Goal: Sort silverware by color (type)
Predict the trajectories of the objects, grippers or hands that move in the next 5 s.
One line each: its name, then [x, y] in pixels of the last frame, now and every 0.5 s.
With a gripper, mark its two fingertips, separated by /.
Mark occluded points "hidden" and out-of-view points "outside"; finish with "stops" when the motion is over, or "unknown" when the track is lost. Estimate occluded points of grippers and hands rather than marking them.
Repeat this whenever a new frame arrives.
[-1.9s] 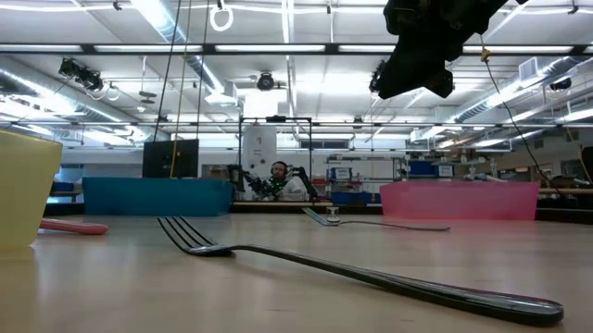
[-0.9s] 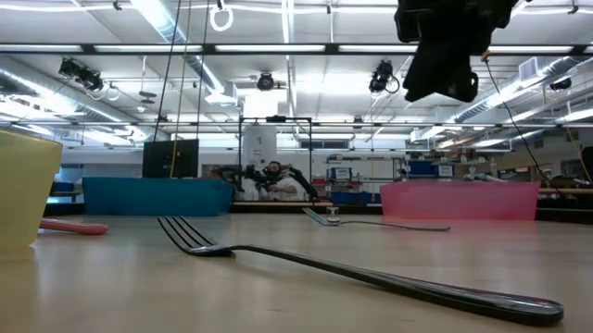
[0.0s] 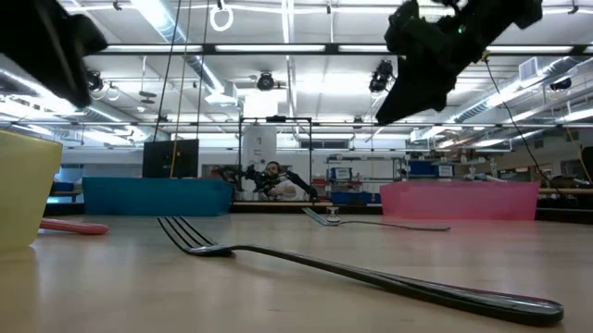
silver metal fork: [375, 222] [375, 222] [375, 222] [375, 222] [374, 222] [365, 185] [356, 93] [354, 79] [352, 69] [351, 70] [337, 89]
robot's left gripper: [81, 93]/[64, 81] [189, 87]/[184, 77] [202, 94]/[199, 85] [207, 90]/[204, 81] [209, 89]/[206, 81] [210, 89]/[207, 80] [256, 77]/[263, 65] [303, 51]/[312, 38] [307, 53]/[315, 42] [311, 49]/[311, 48] [309, 49]/[309, 48]
robot's right gripper: [378, 120]/[381, 124] [373, 180]/[376, 181] [356, 211]/[358, 211] [355, 230]/[358, 229] [357, 225]/[357, 225] [346, 179]/[346, 179] [338, 86]/[338, 86] [338, 66]/[338, 66] [333, 60]/[333, 60] [333, 59]/[333, 60] [329, 50]/[331, 53]

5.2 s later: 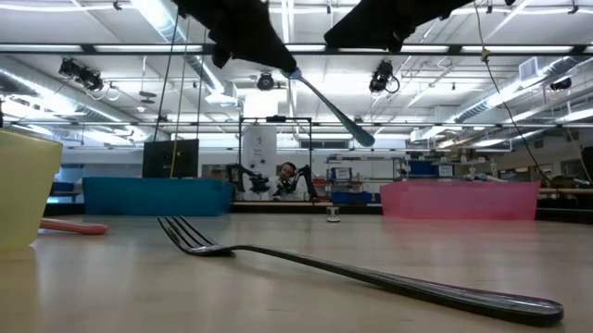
robot's left gripper: [294, 62]/[294, 62] [201, 4]/[201, 4] outside outside outside outside outside [13, 93]/outside [128, 88]/[117, 89] [171, 103]/[163, 106] [227, 127]/[227, 129]
robot's right gripper: [328, 39]/[330, 44] [331, 46]/[333, 50] [333, 49]/[335, 53] [335, 67]/[338, 70] [335, 76]/[338, 78] [335, 78]/[338, 80] [335, 77]/[338, 79] [359, 78]/[362, 82] [447, 99]/[447, 106] [461, 134]/[462, 137] [413, 117]/[416, 120]

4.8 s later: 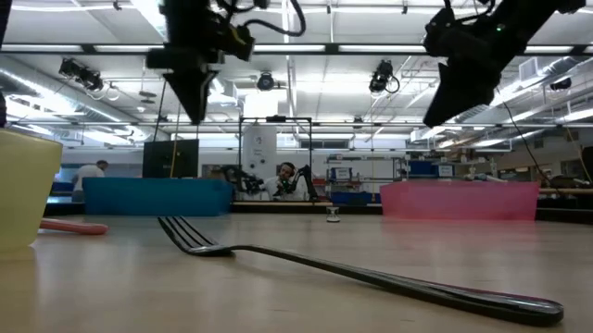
robot's left gripper: [200, 119]/[197, 122] [255, 127]/[259, 128] [253, 129]/[256, 131] [222, 142]/[224, 144] [189, 163]/[192, 165] [235, 160]/[238, 160] [296, 156]/[299, 156] [330, 153]/[338, 148] [327, 175]/[335, 171] [320, 174]/[328, 172] [338, 187]/[346, 183]
robot's right gripper: [426, 123]/[429, 126] [409, 121]/[413, 122] [398, 143]/[402, 142] [385, 154]/[390, 156] [364, 149]/[368, 151] [349, 150]/[355, 152] [354, 143]/[358, 145] [377, 146]/[381, 149] [384, 155]/[388, 157] [376, 150]/[380, 152] [372, 147]/[376, 149]

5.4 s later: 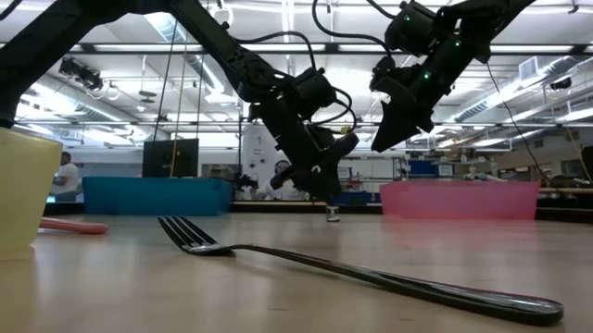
robot's left gripper: [334, 202]/[343, 199] [330, 208]/[339, 205] [329, 208]/[338, 205] [320, 162]/[326, 160] [275, 70]/[280, 66] [238, 41]/[242, 37] [229, 55]/[232, 51] stops
robot's right gripper: [374, 148]/[378, 150] [374, 148]/[378, 151] [374, 148]/[377, 150] [371, 145]/[375, 148] [338, 132]/[343, 136] [310, 145]/[316, 149] [321, 192]/[329, 194] [327, 199]/[335, 202] [330, 203]/[338, 205] [326, 216]/[334, 217] [338, 221]/[339, 222]

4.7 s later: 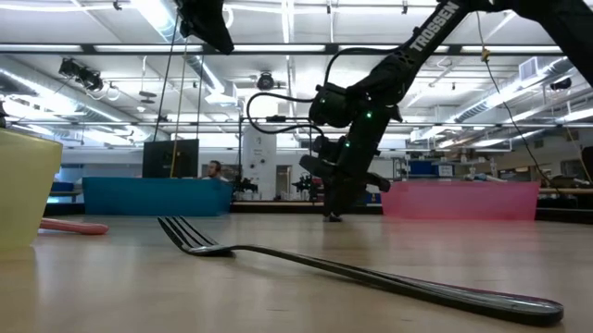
silver metal fork: [334, 215] [344, 215] [353, 167] [371, 120] [389, 73] [410, 43] [419, 43] [400, 59] [380, 64] [375, 62] [373, 63]
robot's left gripper: [231, 55]/[233, 51] [230, 69]/[233, 67] [240, 86]/[243, 84] [281, 97]/[285, 94] [345, 62]/[348, 56] [378, 62]/[383, 55] [355, 112]/[359, 106] [350, 75]/[353, 68] [357, 45]/[359, 36] [355, 43]/[357, 34] [353, 54]/[356, 46]
robot's right gripper: [329, 218]/[338, 219] [337, 218]/[338, 218] [340, 165]/[341, 165] [363, 82]/[364, 83] [382, 44]/[383, 44] [402, 43]/[402, 43] [415, 40]/[416, 40] [389, 59]/[389, 59] [368, 58]/[368, 57] stops

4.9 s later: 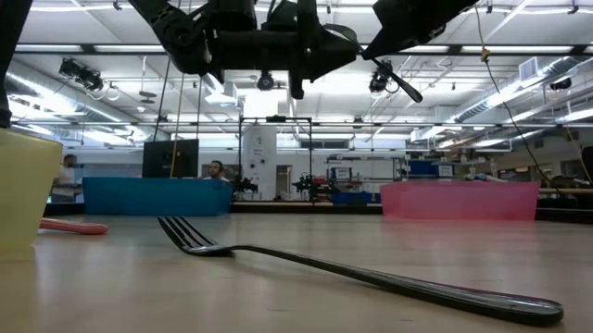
silver metal fork: [374, 61] [370, 69] [366, 76] [359, 80] [324, 96] [252, 119] [199, 143] [174, 164] hidden hidden hidden
robot's left gripper: [354, 53]/[357, 44] [351, 57]/[354, 49] [349, 62]/[350, 60] [350, 63]/[350, 63] [329, 85]/[330, 85] [260, 105]/[260, 105] [190, 149]/[190, 149] [178, 172]/[178, 172] [172, 195]/[172, 195] [175, 193]/[175, 196] [185, 167]/[184, 170]
robot's right gripper: [366, 57]/[367, 57] [359, 62]/[359, 62] [353, 73]/[353, 73] [352, 75]/[354, 75] [362, 80]/[367, 79] [369, 89]/[373, 88] [366, 90]/[371, 89] [366, 90]/[371, 90] [367, 91]/[371, 90] [367, 90]/[371, 90] [380, 84]/[383, 83]

